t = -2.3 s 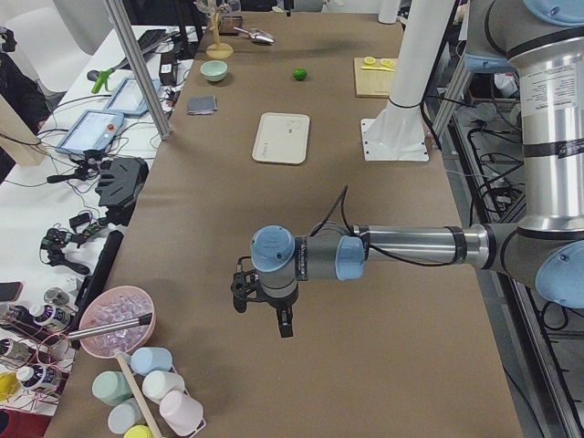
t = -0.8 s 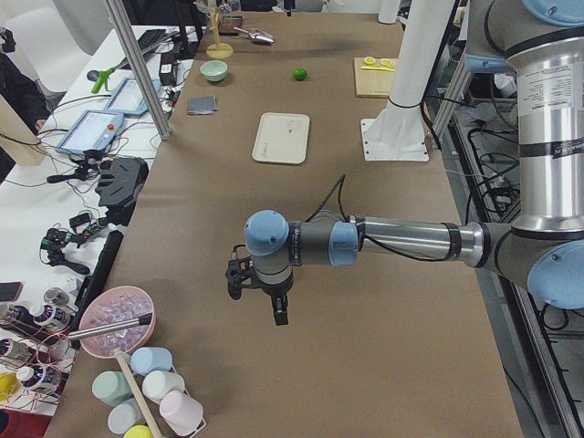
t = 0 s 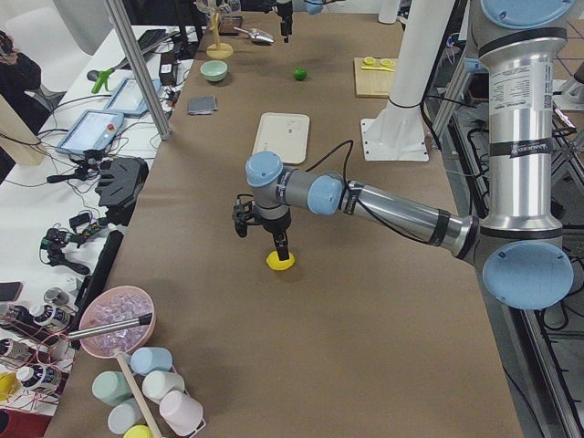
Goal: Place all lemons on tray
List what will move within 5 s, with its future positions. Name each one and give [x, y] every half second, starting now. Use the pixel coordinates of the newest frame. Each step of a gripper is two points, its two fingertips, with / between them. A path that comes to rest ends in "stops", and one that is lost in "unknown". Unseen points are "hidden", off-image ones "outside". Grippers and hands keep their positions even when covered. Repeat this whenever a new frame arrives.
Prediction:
yellow lemon: [280, 260] [280, 260] [280, 260] [280, 260] [281, 260] [281, 259] [281, 258] [277, 241] [272, 225] [251, 191] [262, 169]
green lime: [299, 74] [299, 74] [299, 74] [299, 74] [299, 74] [299, 74] [299, 74] [296, 76] [294, 77] [295, 89] hidden
left gripper: [284, 259]/[283, 245] [284, 263]/[283, 249] [284, 266]/[283, 252] [285, 270]/[284, 256] [282, 269]/[282, 256] [280, 269]/[280, 256] [278, 267]/[278, 255] [270, 250]/[271, 240] [263, 234]/[264, 224] [242, 200]/[241, 192] [256, 177]/[254, 170]
right gripper: [286, 42]/[286, 36] [292, 56]/[292, 50] [298, 68]/[298, 62] [302, 76]/[300, 69] [301, 77]/[300, 70] [301, 78]/[300, 71] [300, 79]/[299, 72] [298, 80]/[297, 74] [296, 82]/[295, 76] [296, 94]/[296, 87] [291, 101]/[290, 94]

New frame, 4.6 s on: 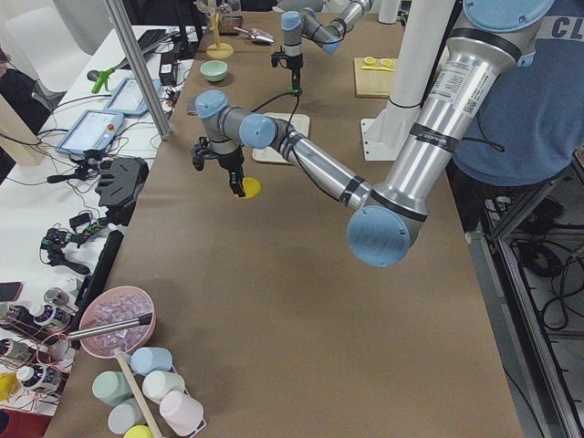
yellow lemon: [248, 187] [264, 167] [280, 147] [291, 135] [295, 140] [298, 143] [299, 146] stops
green lime: [295, 90] hidden hidden hidden [283, 119] hidden hidden hidden hidden hidden hidden
left gripper: [240, 196]/[238, 188] [258, 175]/[257, 167] [276, 154]/[275, 146] [290, 141]/[289, 134] [294, 146]/[294, 138] [297, 149]/[297, 141] [298, 152]/[299, 143] [299, 156]/[300, 145] [288, 168]/[288, 158] [277, 180]/[277, 170] [267, 194]/[266, 184]
right gripper: [297, 95]/[296, 89] [290, 101]/[289, 95] [283, 108]/[282, 101] [279, 114]/[278, 108] [281, 121]/[280, 114] [276, 113]/[275, 106] [268, 99]/[268, 92] [261, 84]/[260, 78] [265, 70]/[264, 64] [269, 55]/[268, 50] [272, 41]/[272, 36]

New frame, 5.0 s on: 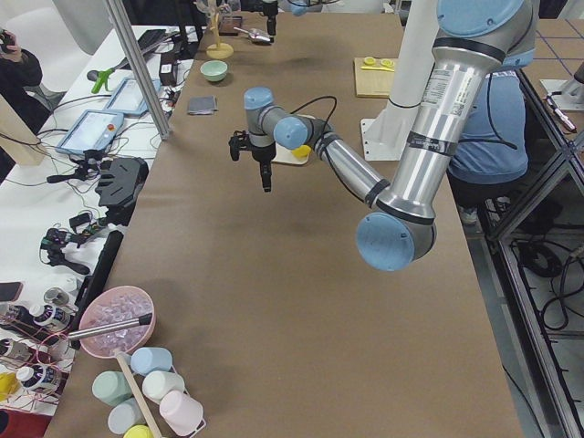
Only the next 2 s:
left gripper: [267, 191]/[266, 181] [263, 230]/[263, 217] [259, 268]/[260, 254] [258, 301]/[259, 285] [264, 321]/[264, 303]
right gripper: [272, 42]/[271, 36] [279, 32]/[278, 27] [286, 22]/[285, 17] [291, 14]/[291, 10] [292, 14]/[292, 9]

